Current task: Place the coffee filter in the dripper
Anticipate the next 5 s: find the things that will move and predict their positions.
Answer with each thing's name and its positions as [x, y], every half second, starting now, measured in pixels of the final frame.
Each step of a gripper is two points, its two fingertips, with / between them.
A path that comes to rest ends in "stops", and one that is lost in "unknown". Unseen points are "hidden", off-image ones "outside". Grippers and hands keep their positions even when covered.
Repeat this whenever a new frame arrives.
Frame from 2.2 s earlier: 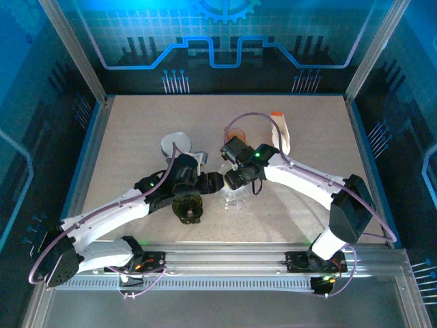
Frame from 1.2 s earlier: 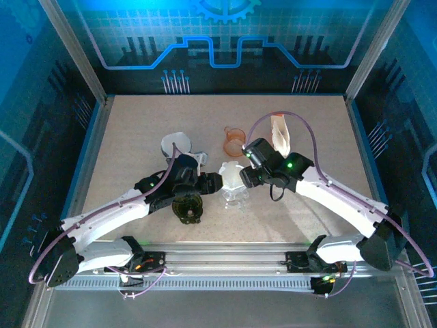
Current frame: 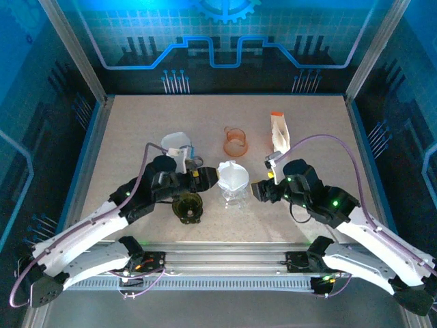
white paper coffee filter: [233, 176] [232, 176] [232, 176] [232, 176] [232, 175] [230, 174] [231, 174] [231, 174] [227, 170] [220, 163] [213, 156]
clear dripper: [233, 182] [233, 182] [233, 182] [233, 182] [232, 182] [231, 180] [231, 180] [231, 180] [227, 176] [221, 169] [214, 162]
clear glass server: [234, 197] [234, 197] [234, 197] [234, 197] [233, 197] [232, 195] [232, 195] [232, 195] [228, 191] [222, 184] [216, 178]
robot's left gripper: [204, 174]/[218, 173] [184, 179]/[200, 178] [173, 191]/[189, 188] [172, 194]/[188, 190] [172, 194]/[188, 190] [172, 194]/[188, 190] [171, 194]/[188, 190] [171, 194]/[188, 190] [171, 194]/[188, 190] [169, 196]/[186, 191] [164, 198]/[180, 193]
robot's right gripper: [254, 183]/[268, 175] [257, 192]/[274, 183] [249, 210]/[262, 202] [243, 215]/[253, 206] [240, 214]/[248, 206] [239, 208]/[245, 203] [241, 211]/[249, 206] [240, 211]/[247, 206] [239, 204]/[244, 200] [233, 195]/[238, 193] [227, 187]/[232, 185]

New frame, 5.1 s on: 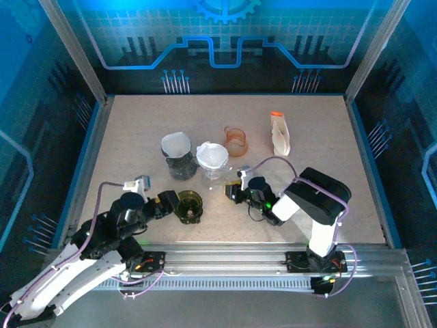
clear dripper: [212, 161] [208, 156] stops
clear glass server: [214, 176] [211, 171] stops
orange glass server: [235, 142] [235, 142] [235, 142] [235, 142] [235, 142] [235, 142] [235, 142] [235, 143] [236, 147] [243, 160] [248, 182]
robot's left gripper: [163, 199]/[178, 194] [161, 202]/[174, 196] [163, 203]/[177, 197] [166, 203]/[184, 197] stops
robot's right gripper: [226, 185]/[230, 184] [221, 180]/[225, 178] [220, 179]/[228, 177] [232, 180]/[243, 178] [244, 153]/[257, 152] [237, 131]/[251, 129] [225, 124]/[238, 120] [225, 131]/[237, 127] [226, 134]/[235, 130] [234, 148]/[243, 144] [240, 170]/[250, 167]

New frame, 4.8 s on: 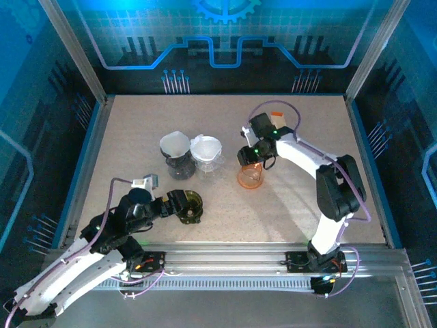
orange glass server: [251, 174] [245, 195] [245, 195] [245, 195] [234, 202] [229, 204] stops
robot's left gripper: [167, 199]/[185, 194] [165, 200]/[183, 195] [164, 200]/[182, 195] [163, 201]/[181, 196] [163, 201]/[180, 196] [162, 203]/[180, 197] [158, 202]/[177, 197] stops
robot's right gripper: [241, 161]/[251, 158] [234, 182]/[244, 178] [244, 175]/[256, 171] [245, 180]/[257, 179] [234, 196]/[246, 194] [231, 194]/[244, 191] [198, 213]/[210, 201] [196, 223]/[207, 212] [195, 222]/[202, 215] [196, 219]/[198, 217] [199, 215]/[200, 214]

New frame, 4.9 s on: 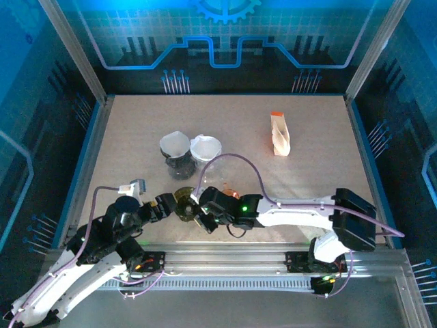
dark green dripper: [188, 204] [207, 194] [231, 188] [229, 191] stops
robot's left gripper: [156, 202]/[175, 196] [157, 197]/[176, 191] [163, 199]/[182, 193] [164, 199]/[183, 193] [165, 199]/[183, 193] [165, 199]/[183, 193] [165, 200]/[184, 194] [181, 203]/[196, 199] [193, 203]/[206, 200] [198, 203]/[210, 200] [195, 205]/[210, 201]
robot's right gripper: [199, 217]/[200, 215] [219, 209]/[220, 208] [241, 203]/[243, 202] [240, 205]/[241, 204] [240, 207]/[241, 206] [236, 210]/[242, 205] [234, 208]/[248, 198] [247, 194]/[262, 185] [252, 192]/[268, 184] stops

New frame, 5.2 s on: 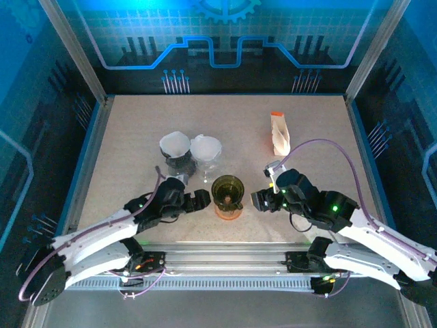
white paper coffee filter: [280, 135] [280, 135] [280, 135] [280, 135] [280, 135] [281, 138] [282, 141] [269, 157] [254, 176] [242, 188] [234, 187]
robot's left gripper: [190, 203]/[208, 198] [181, 195]/[200, 191] [181, 196]/[199, 191] [179, 196]/[198, 192] [179, 196]/[198, 192] [179, 197]/[198, 192] [179, 197]/[198, 193] [179, 199]/[198, 195] [179, 199]/[198, 195] [181, 199]/[199, 195] [183, 199]/[200, 195]
robot's right gripper: [255, 193]/[270, 186] [262, 159]/[276, 157] [275, 132]/[283, 132] [277, 135]/[284, 133] [279, 135]/[283, 134] [283, 133]/[283, 133] [288, 139]/[288, 139] [276, 155]/[276, 155] [260, 176]/[260, 176] [248, 180]/[248, 180] [240, 183]/[240, 183]

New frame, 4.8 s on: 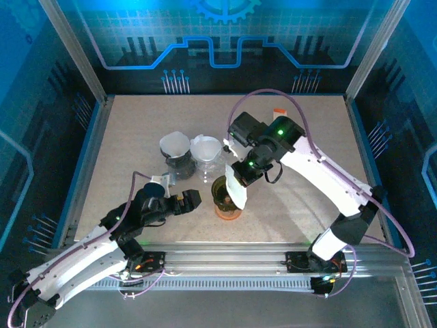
white paper coffee filter: [236, 187] [231, 187] [226, 188] stops
robot's left gripper: [182, 199]/[200, 195] [183, 199]/[201, 195] [183, 199]/[201, 196] [182, 199]/[200, 195] [181, 199]/[199, 196] [182, 196]/[200, 192] [187, 192]/[204, 187] [197, 189]/[213, 185] [205, 191]/[214, 188] stops
robot's right gripper: [241, 181]/[241, 181] [235, 181]/[237, 179] [231, 179]/[241, 172] [226, 178]/[237, 170] [227, 179]/[235, 173] [231, 180]/[231, 180] [233, 179]/[233, 179] [237, 178]/[237, 178] [238, 180]/[238, 179] [233, 183]/[244, 174] [234, 187]/[247, 178]

